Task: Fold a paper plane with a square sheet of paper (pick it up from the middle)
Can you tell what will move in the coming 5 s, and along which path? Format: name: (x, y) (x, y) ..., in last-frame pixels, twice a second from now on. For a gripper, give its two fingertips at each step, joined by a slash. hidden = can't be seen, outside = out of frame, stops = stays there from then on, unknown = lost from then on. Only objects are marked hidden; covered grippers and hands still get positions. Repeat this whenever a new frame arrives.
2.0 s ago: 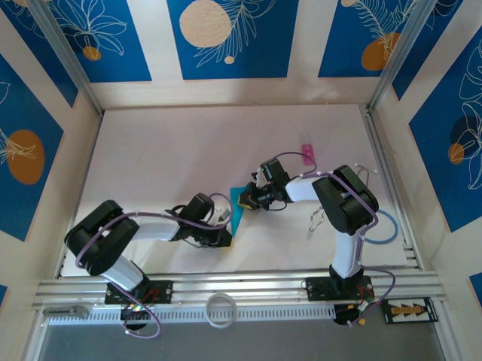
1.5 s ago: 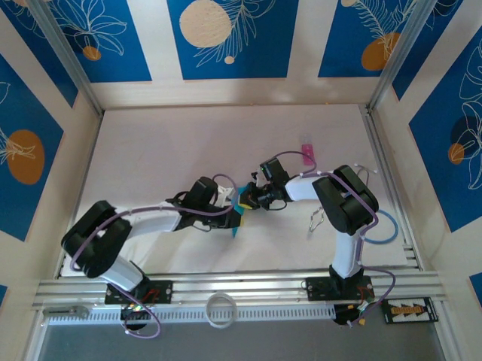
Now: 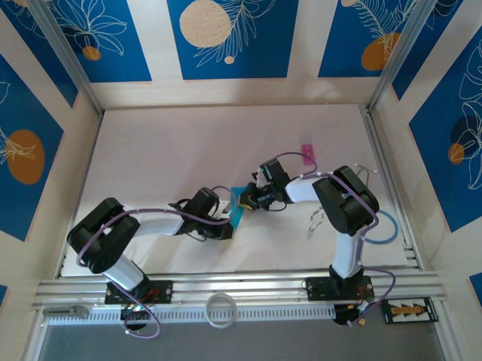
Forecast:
robot's left gripper: (232, 236)/(232, 236) (230, 243)/(230, 243) (236, 216)/(236, 216) (240, 214)/(240, 214) (236, 218)/(237, 218) (236, 224)/(236, 224) (236, 225)/(236, 225) (236, 224)/(236, 224) (236, 224)/(236, 224) (235, 225)/(235, 225) (241, 215)/(241, 215)
robot's right gripper: (240, 203)/(241, 204) (240, 203)/(240, 204) (240, 203)/(240, 204) (240, 204)/(240, 204) (242, 204)/(243, 204) (240, 204)/(241, 205) (245, 206)/(246, 207) (254, 195)/(255, 195) (264, 183)/(265, 184) (251, 200)/(251, 201) (252, 200)/(252, 200)

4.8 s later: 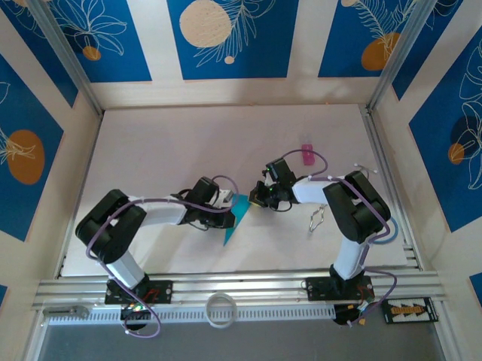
robot's left gripper: (235, 224)/(235, 224) (244, 216)/(244, 216) (236, 224)/(238, 224) (230, 223)/(231, 223) (244, 222)/(245, 222) (236, 234)/(237, 234) (219, 220)/(222, 221) (218, 217)/(222, 217) (220, 218)/(226, 218) (225, 220)/(230, 220) (229, 222)/(233, 222)
robot's right gripper: (251, 200)/(252, 200) (252, 200)/(252, 200) (252, 201)/(253, 201) (253, 201)/(253, 201) (253, 201)/(253, 201) (253, 201)/(253, 201) (252, 200)/(252, 200) (252, 199)/(256, 200) (254, 205)/(259, 207) (251, 207)/(256, 209) (250, 207)/(253, 208)

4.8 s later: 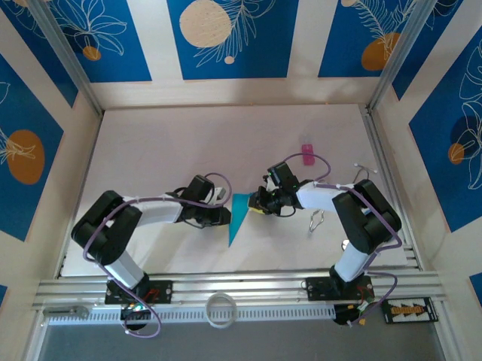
robot's left gripper: (227, 222)/(230, 221) (231, 223)/(234, 222) (236, 218)/(236, 218) (232, 213)/(232, 213) (231, 214)/(231, 214) (231, 213)/(234, 213) (231, 207)/(238, 207) (236, 209)/(243, 209) (234, 212)/(243, 211) (233, 215)/(242, 214) (235, 217)/(242, 217)
robot's right gripper: (250, 206)/(254, 208) (250, 208)/(253, 209) (251, 209)/(256, 211) (239, 199)/(246, 203) (243, 205)/(247, 207) (249, 208)/(249, 208) stops

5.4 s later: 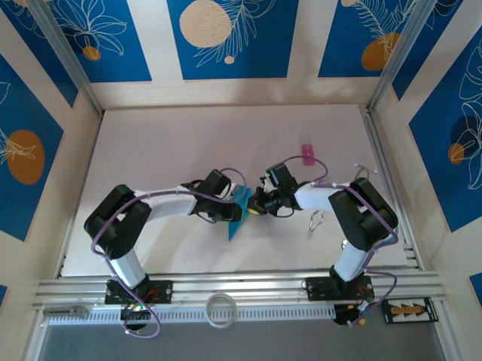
blue paper plane: (237, 208) (237, 208) (236, 208) (224, 202) (216, 198) (217, 199) (218, 198) (221, 196) stops
robot's left gripper: (234, 218)/(240, 218) (236, 219)/(239, 219) (236, 218)/(236, 218) (216, 207)/(217, 207) (213, 206)/(214, 206) (212, 207)/(214, 207) (212, 207)/(217, 208) (213, 205)/(222, 205) (214, 203)/(224, 203) stops
robot's right gripper: (247, 208)/(248, 208) (248, 209)/(248, 209) (247, 208)/(249, 209) (252, 199)/(256, 202) (249, 198)/(253, 200) (248, 199)/(251, 201) (247, 199)/(251, 202) (250, 196)/(253, 199) (255, 194)/(258, 197) stops

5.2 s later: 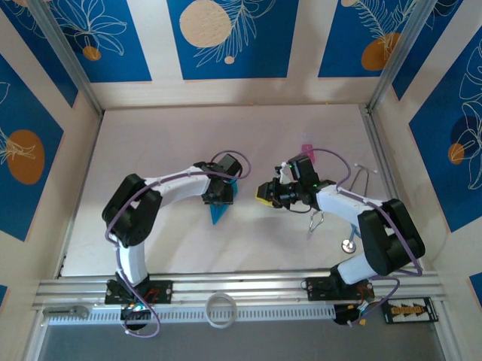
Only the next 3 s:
robot's left gripper: (214, 200)/(226, 200) (213, 193)/(227, 193) (183, 183)/(202, 181) (129, 180)/(156, 174) (129, 179)/(155, 176) (142, 175)/(167, 176) (139, 173)/(165, 173)
robot's right gripper: (256, 196)/(260, 199) (255, 196)/(260, 199) (256, 189)/(264, 193) (305, 173)/(323, 175) (307, 172)/(323, 171) (304, 168)/(328, 167) (304, 168)/(328, 167)

